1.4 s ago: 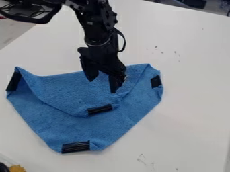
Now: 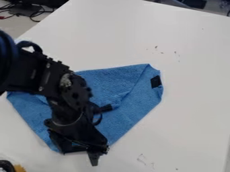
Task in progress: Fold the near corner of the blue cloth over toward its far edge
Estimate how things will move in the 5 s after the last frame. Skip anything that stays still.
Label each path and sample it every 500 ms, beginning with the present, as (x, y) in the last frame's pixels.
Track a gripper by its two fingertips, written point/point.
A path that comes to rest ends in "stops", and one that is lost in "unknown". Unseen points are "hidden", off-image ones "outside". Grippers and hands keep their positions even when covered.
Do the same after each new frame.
blue cloth: (84, 104) (84, 104) (84, 104) (86, 102) (88, 99) (90, 94) (91, 87) (91, 82) (91, 78) stops
black robot gripper: (65, 154)/(95, 166) (70, 145)/(98, 156) (72, 143)/(98, 152) (80, 134)/(98, 139) (88, 125)/(98, 126) (95, 105)/(100, 104) (100, 77)/(104, 77) (101, 69)/(110, 72) (101, 61)/(116, 68) (102, 57)/(121, 66) (102, 55)/(126, 66)

